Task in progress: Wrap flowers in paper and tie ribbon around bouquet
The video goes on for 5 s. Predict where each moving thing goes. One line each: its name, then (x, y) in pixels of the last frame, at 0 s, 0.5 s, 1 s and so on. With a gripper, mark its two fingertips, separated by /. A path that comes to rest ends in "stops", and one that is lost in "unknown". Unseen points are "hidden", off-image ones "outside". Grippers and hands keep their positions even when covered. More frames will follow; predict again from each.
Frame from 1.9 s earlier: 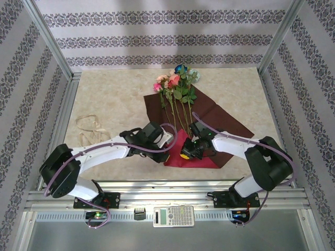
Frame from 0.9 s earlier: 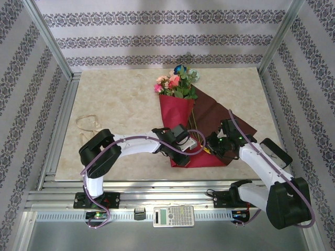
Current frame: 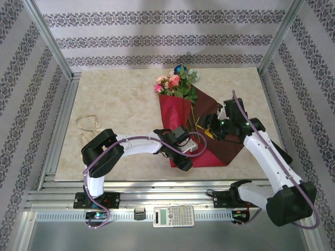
red and brown wrapping paper: (200, 128) (200, 128) (200, 128) (200, 128) (200, 128) (201, 128) (202, 128) (202, 128) (206, 123) (208, 119) (208, 119)
robot's left gripper: (183, 161)/(189, 168) (183, 161)/(189, 168) (181, 158)/(189, 166) (165, 155)/(176, 155) (168, 158)/(177, 155) (170, 159)/(176, 155) (173, 159)/(177, 156) (178, 158)/(178, 158) (182, 154)/(182, 154) (186, 149)/(186, 149) (186, 149)/(186, 149)
robot's right gripper: (197, 125)/(205, 132) (183, 116)/(192, 121) (196, 117)/(196, 117) (202, 122)/(202, 123) (203, 126)/(203, 126) (208, 128)/(208, 128) (206, 124)/(206, 124) (205, 124)/(206, 124) (198, 134)/(204, 141) (192, 150)/(194, 160) (190, 149)/(190, 159)

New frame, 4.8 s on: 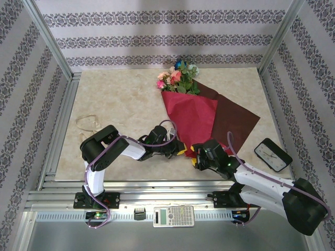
robot's left gripper: (186, 149)/(186, 149) (187, 148)/(187, 148) (187, 147)/(188, 147) (186, 148)/(188, 146) (186, 141)/(187, 140) (183, 137)/(185, 135) (182, 130)/(183, 128) (179, 124)/(181, 122) (177, 117)/(177, 117) (174, 112)/(174, 112) (173, 107)/(173, 107)
robot's right gripper: (192, 148)/(192, 159) (190, 148)/(190, 158) (190, 149)/(190, 155) (191, 150)/(191, 150) stops

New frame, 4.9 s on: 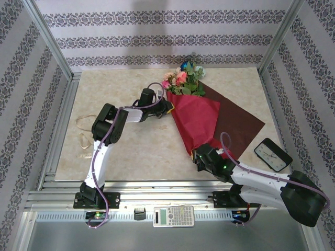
red and brown wrapping paper: (212, 121) (213, 122) (212, 122) (204, 123) (194, 123) (194, 123) (194, 123) (193, 123) (192, 123) (189, 123) (185, 121)
bunch of artificial flowers: (187, 94) (188, 94) (188, 94) (182, 93) (174, 93) stops
robot's left gripper: (173, 107)/(173, 107) (170, 102)/(170, 102) (169, 97)/(169, 97) (161, 96)/(161, 96) (142, 102)/(145, 98) (173, 132)/(175, 130) (175, 153)/(176, 152) (175, 154)/(175, 153) (188, 152)/(189, 152) (186, 157)/(186, 157) (185, 154)/(187, 153)
robot's right gripper: (192, 153)/(192, 153) (191, 153)/(191, 153) (191, 154)/(191, 154) (179, 151)/(179, 151) (164, 148)/(168, 157) (196, 128)/(202, 136) (227, 130)/(235, 137) (229, 133)/(237, 139) (233, 137)/(235, 138) (235, 129)/(235, 129) (216, 114)/(216, 114)

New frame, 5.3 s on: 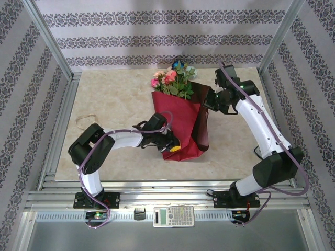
red and brown wrapping paper: (182, 119) (173, 118) (174, 119) (183, 121) (189, 122) (189, 122) (184, 120) (179, 119) (178, 119) (176, 119) (174, 119)
robot's left gripper: (179, 148)/(180, 147) (175, 148)/(176, 147) (176, 139)/(178, 136) (181, 133)/(182, 132) (181, 131)/(183, 129) (185, 122)/(187, 120) (184, 127)/(186, 126) (183, 127)/(185, 126) (176, 129)/(177, 128) (178, 150)/(179, 149) (180, 149)/(180, 149)
robot's right gripper: (207, 106)/(207, 106) (181, 101)/(181, 101) (183, 106)/(183, 106) (210, 112)/(210, 112) (227, 131)/(227, 131) (229, 131)/(229, 131) (213, 114)/(213, 114) (189, 102)/(190, 102) (197, 105)/(198, 105) (194, 106)/(194, 106) (173, 104)/(174, 104)

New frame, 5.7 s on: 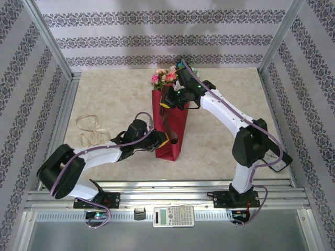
robot's left gripper: (167, 140)/(168, 138) (155, 140)/(162, 134) (155, 141)/(165, 136) (155, 135)/(166, 130) (159, 139)/(163, 138) (155, 143)/(155, 143) (162, 140)/(162, 140) (163, 140)/(163, 140) (160, 142)/(160, 142) (162, 131)/(165, 128) (161, 146)/(162, 144)
robot's right gripper: (161, 104)/(161, 104) (151, 108)/(151, 109) (149, 110)/(149, 110) (149, 110)/(149, 110) (149, 109)/(149, 109) (163, 107)/(169, 112) (176, 144)/(182, 148) (176, 151)/(182, 150) (172, 150)/(176, 150) (170, 151)/(175, 151) (173, 145)/(178, 146)

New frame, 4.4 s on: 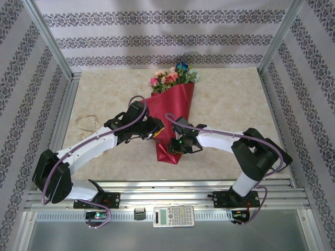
red and brown wrapping paper: (169, 117) (170, 118) (171, 118) (167, 118) (164, 118) (161, 119) (160, 120) (159, 120) (158, 120) (159, 120) (161, 119)
robot's left gripper: (160, 131)/(163, 127) (161, 145)/(163, 143) (162, 147)/(163, 145) (159, 148)/(160, 147) (154, 152)/(154, 151) (152, 153)/(152, 153) (145, 156)/(146, 155) (161, 144)/(162, 143) (158, 150)/(159, 149) stops
robot's right gripper: (170, 151)/(175, 151) (171, 148)/(176, 149) (186, 130)/(191, 134) (180, 139)/(186, 144) (176, 138)/(181, 142) (174, 140)/(177, 142) (175, 140)/(175, 141) (175, 140)/(175, 140) (173, 139)/(175, 141) (171, 150)/(172, 150) (167, 156)/(171, 158)

